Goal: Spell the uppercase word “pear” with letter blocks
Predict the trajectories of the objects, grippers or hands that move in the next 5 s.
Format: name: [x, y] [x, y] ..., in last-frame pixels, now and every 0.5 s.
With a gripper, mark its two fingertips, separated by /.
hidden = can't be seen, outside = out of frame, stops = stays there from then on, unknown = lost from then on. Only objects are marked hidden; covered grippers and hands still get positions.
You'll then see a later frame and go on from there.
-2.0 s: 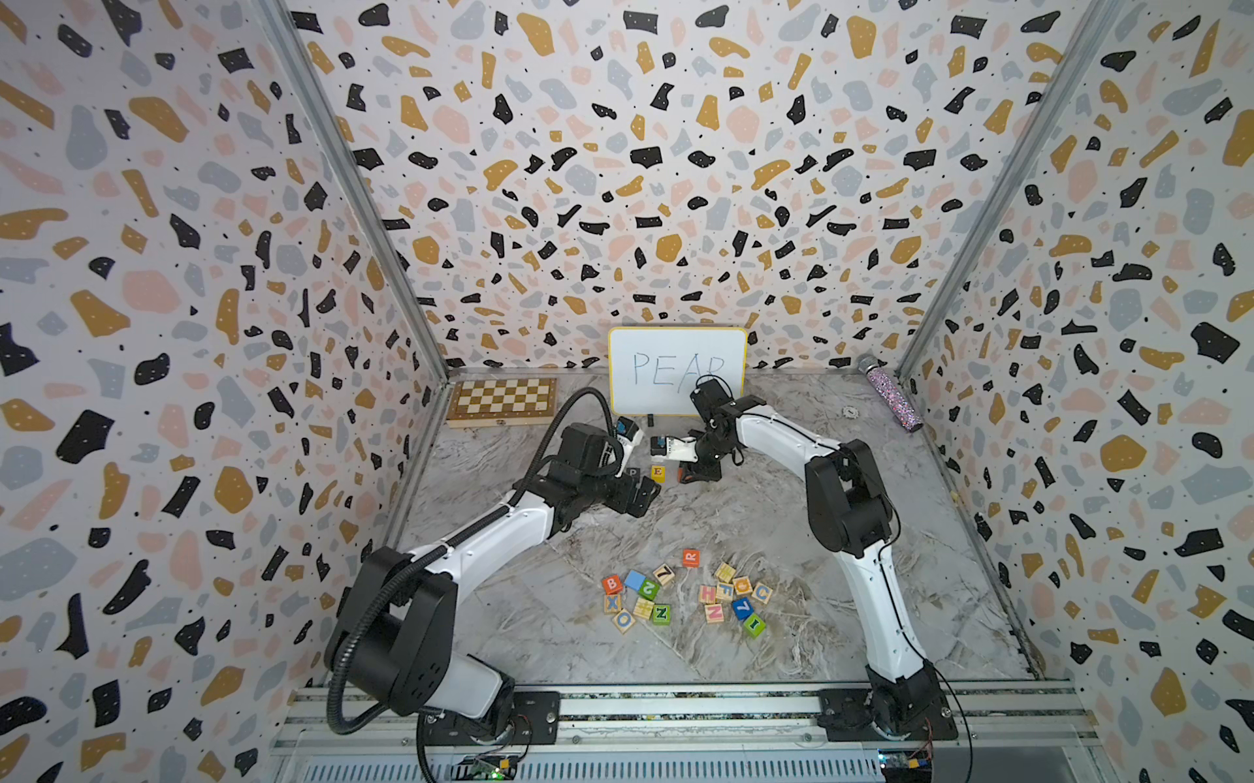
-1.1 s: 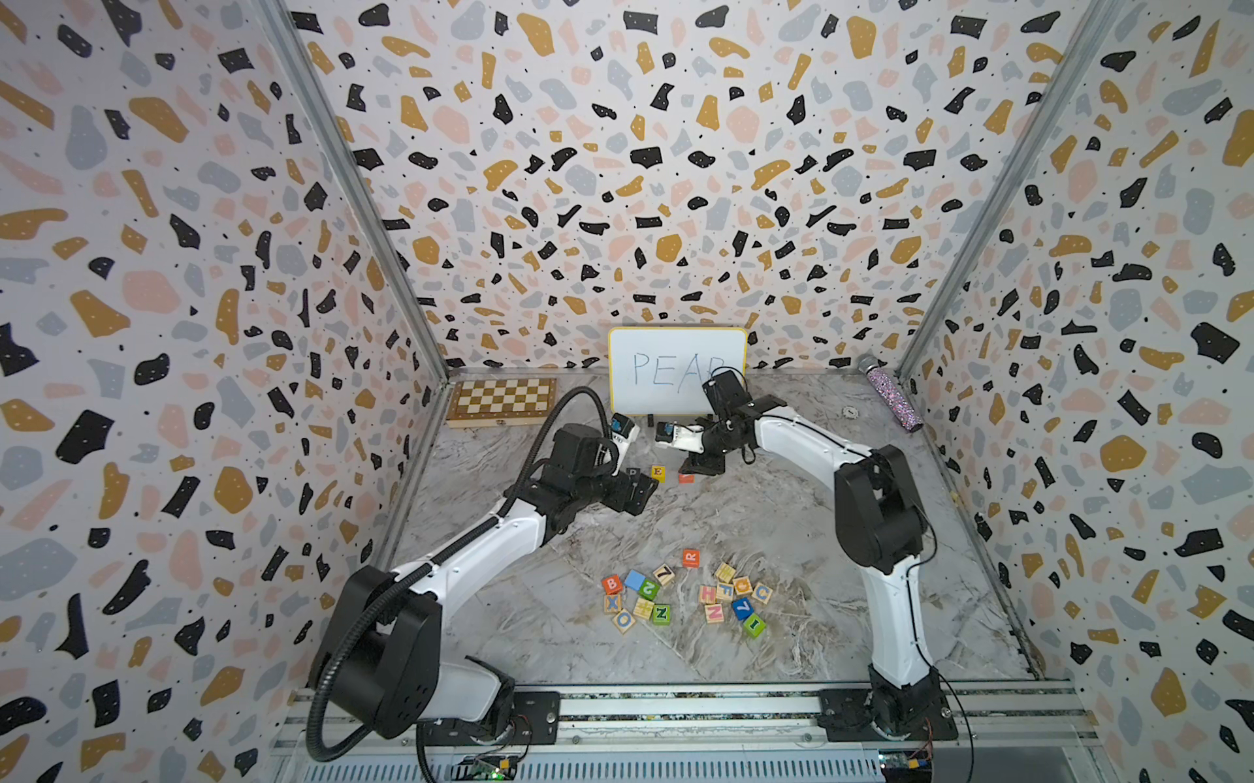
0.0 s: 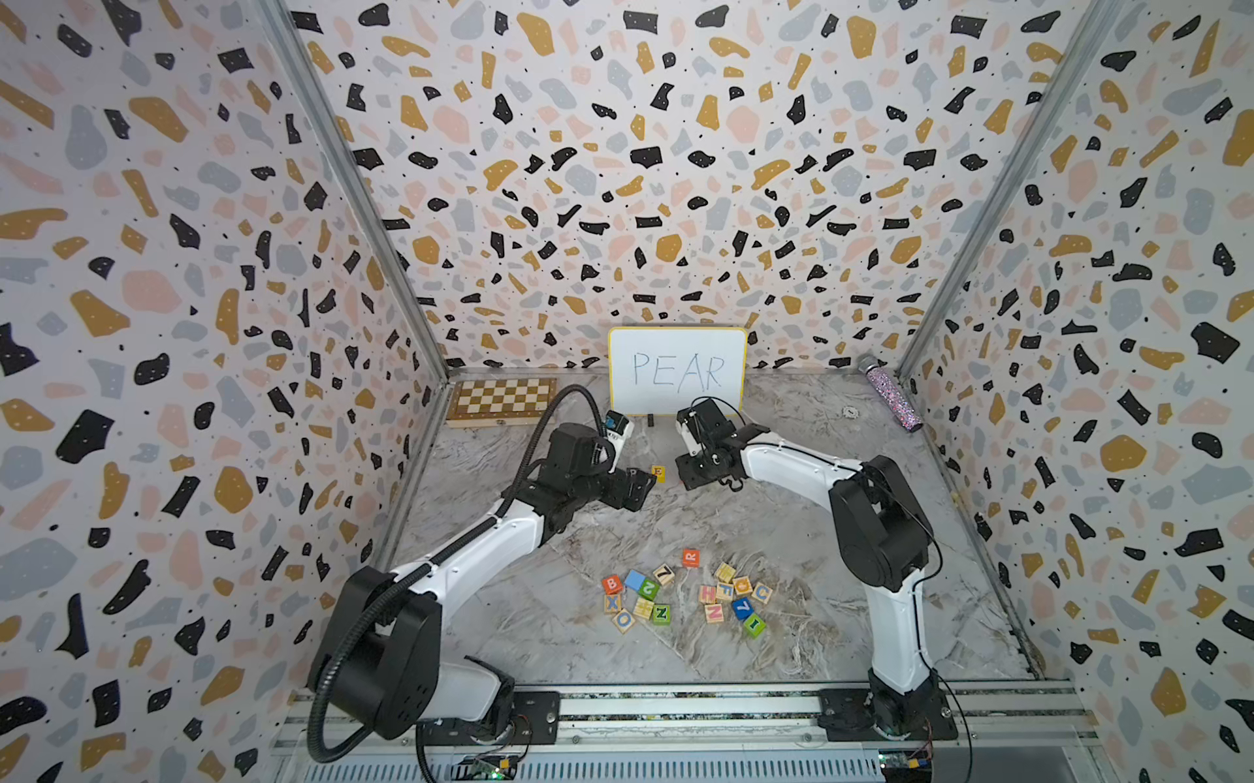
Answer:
robot's right gripper: [680, 476]/[701, 468] [674, 476]/[695, 469] [676, 478]/[691, 473] [676, 474]/[688, 470] [696, 467]/[704, 459] [694, 480]/[695, 467] [686, 473]/[684, 460] [682, 477]/[680, 464] [680, 480]/[679, 468] [678, 483]/[676, 465] [673, 480]/[672, 454]

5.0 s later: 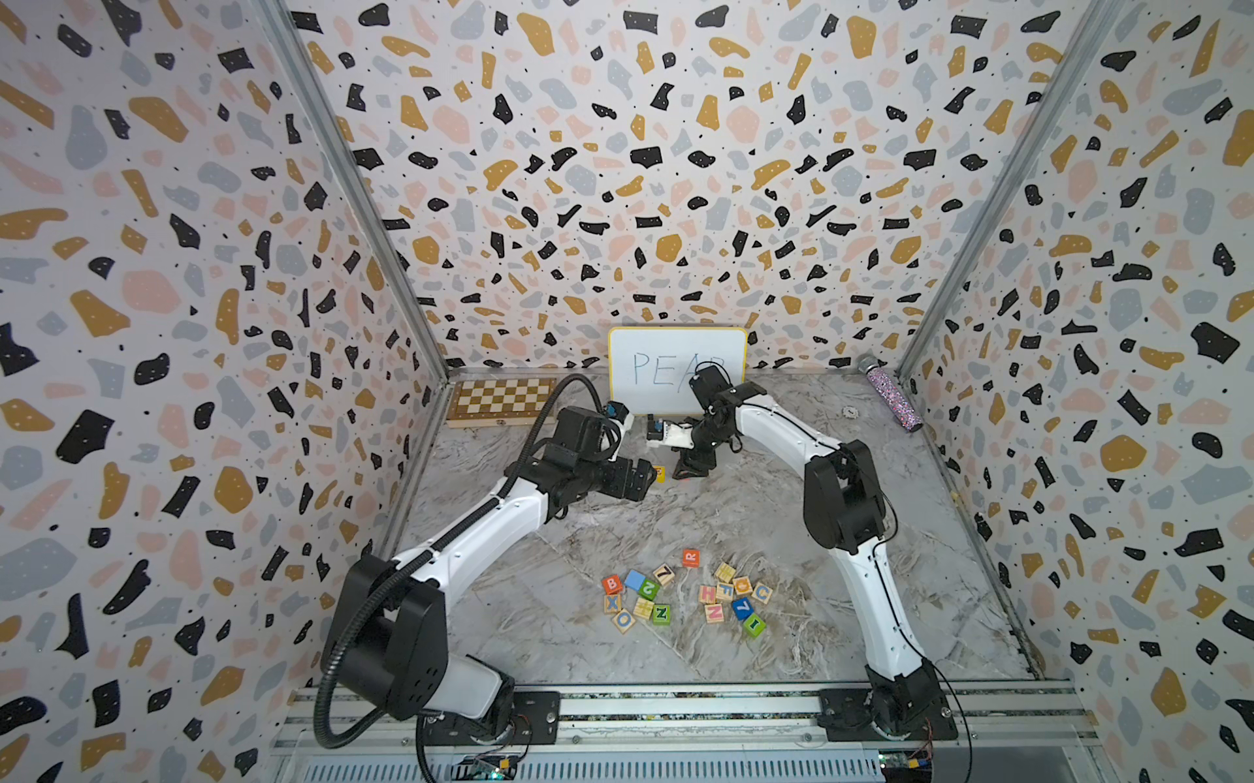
orange letter R block: [690, 558] [690, 558] [690, 558] [690, 558] [690, 558] [690, 558] hidden hidden hidden hidden [682, 507]
robot's left gripper: [612, 463]/[654, 475] [610, 456]/[653, 470] [613, 516]/[651, 540] [615, 557]/[651, 586] [620, 558]/[655, 589] [626, 564]/[659, 595] [629, 567]/[661, 599] [630, 569]/[662, 601] [629, 570]/[661, 602] [628, 551]/[662, 586] [638, 481]/[673, 515]
robot's right gripper: [673, 478]/[671, 451] [679, 469]/[687, 444] [677, 520]/[697, 507] [692, 574]/[715, 559] [692, 572]/[711, 549] [681, 568]/[693, 545] [683, 575]/[692, 554] [683, 577]/[689, 561] [680, 575]/[685, 562] [681, 550]/[687, 538] [673, 509]/[681, 498]

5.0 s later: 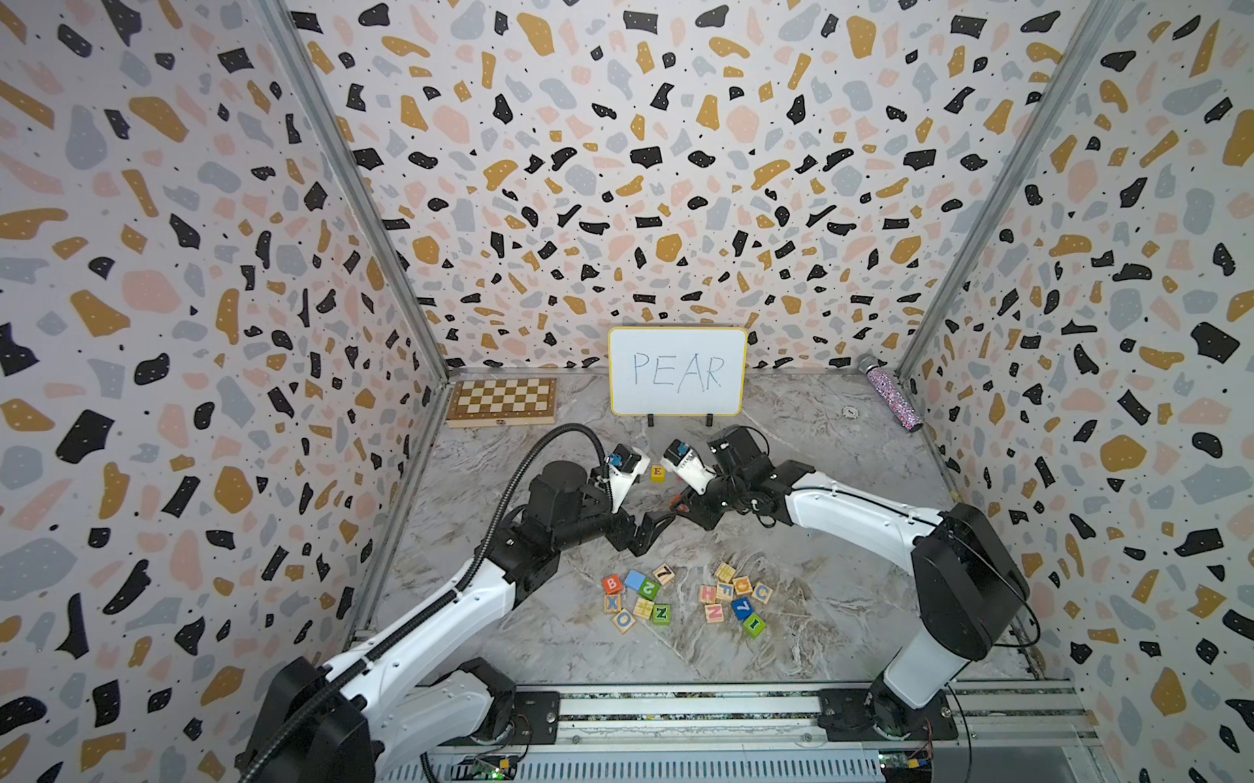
orange letter R block: [682, 507] hidden hidden hidden hidden hidden hidden hidden hidden hidden [707, 472]
robot's left gripper: [638, 481]/[673, 515] [646, 444]/[683, 470] [656, 430]/[693, 450] [657, 449]/[693, 468] [655, 448]/[692, 467] [655, 447]/[692, 466] [655, 447]/[692, 466] [656, 448]/[693, 467] [658, 446]/[695, 465] [657, 445]/[695, 464] [650, 433]/[690, 452]
robot's right gripper: [673, 509]/[681, 498] [690, 464]/[701, 457] [715, 465]/[727, 462] [709, 468]/[721, 466] [702, 473]/[715, 472] [703, 472]/[715, 472] [701, 471]/[714, 470] [702, 470]/[715, 470] [698, 470]/[718, 470] [703, 459]/[723, 458] [734, 434]/[758, 434]

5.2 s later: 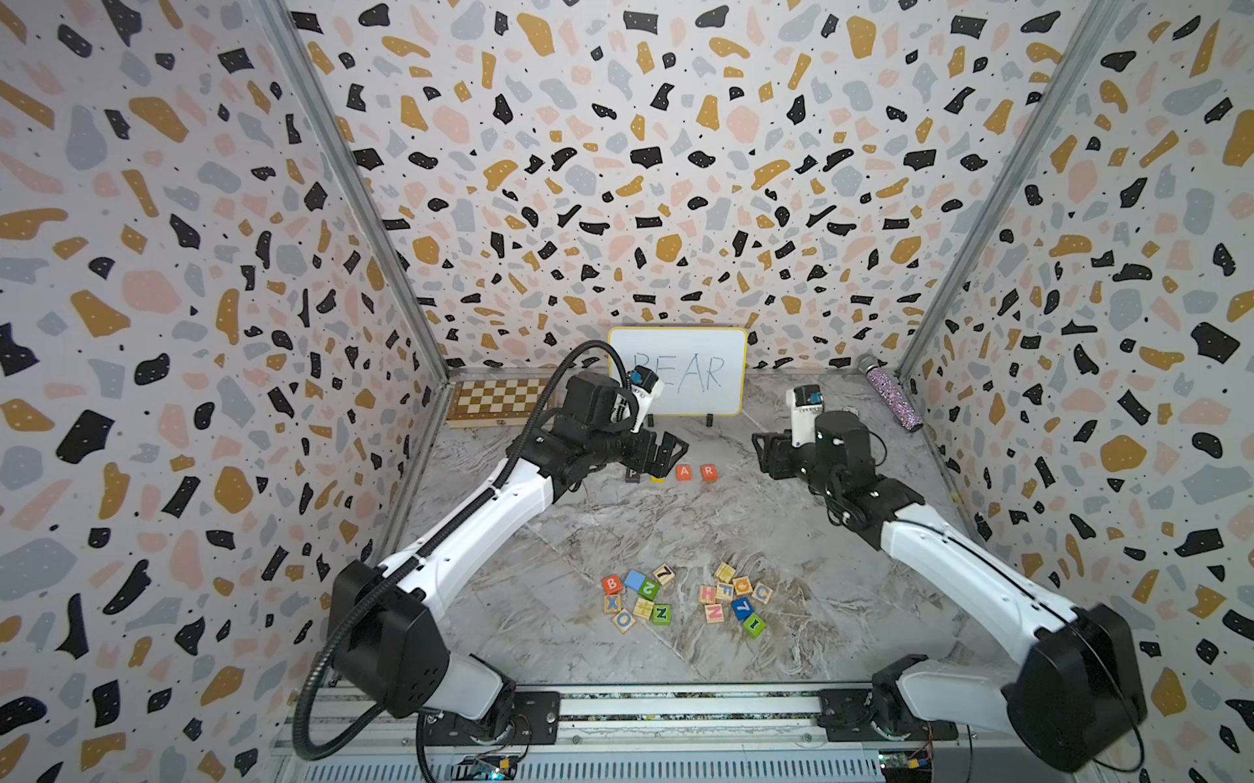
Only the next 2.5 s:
robot's left gripper: [646, 429]/[687, 449] [576, 472]/[625, 492] [517, 495]/[570, 503] [494, 499]/[545, 500] [494, 488]/[544, 487] [489, 490]/[539, 486]
robot's right gripper: [754, 436]/[784, 433] [792, 473]/[846, 467] [808, 491]/[863, 490] [824, 496]/[877, 500] [815, 488]/[867, 487] [822, 482]/[872, 482]

